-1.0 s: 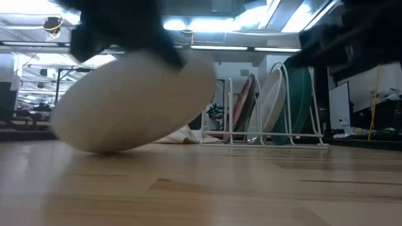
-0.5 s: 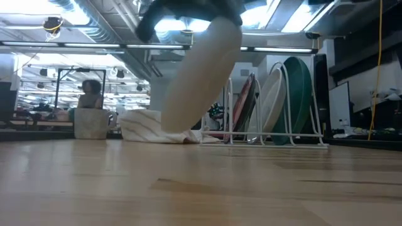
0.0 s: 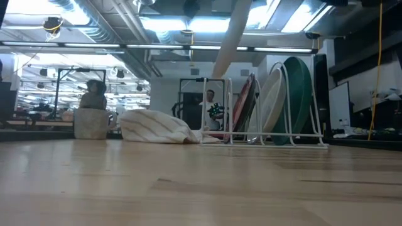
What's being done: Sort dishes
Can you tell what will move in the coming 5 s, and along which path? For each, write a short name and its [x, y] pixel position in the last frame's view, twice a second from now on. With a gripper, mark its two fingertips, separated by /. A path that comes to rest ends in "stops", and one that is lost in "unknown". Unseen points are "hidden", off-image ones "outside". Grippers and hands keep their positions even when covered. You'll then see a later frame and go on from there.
cream plate: [234, 33] [229, 59] [221, 98] [223, 111] stops
robot's left gripper: outside [242, 29]/[242, 29] [238, 70]/[238, 70] [230, 86]/[234, 84] [222, 86]/[229, 84] [197, 28]/[201, 23] [134, 33]/[136, 30] [116, 66]/[117, 63] [108, 56]/[108, 54] [105, 59]/[105, 57] [105, 60]/[105, 57]
robot's right gripper: outside [334, 11]/[317, 11] [336, 22]/[318, 20] [337, 22]/[319, 20] [337, 21]/[319, 20] outside outside [331, 46]/[326, 44] [329, 58]/[328, 53] [339, 56]/[331, 50] [355, 46]/[341, 43]

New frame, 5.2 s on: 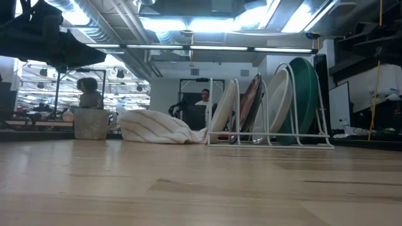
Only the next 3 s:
robot's right gripper: [355, 46]/[341, 43] [373, 30]/[353, 28] [383, 25]/[360, 23] stops

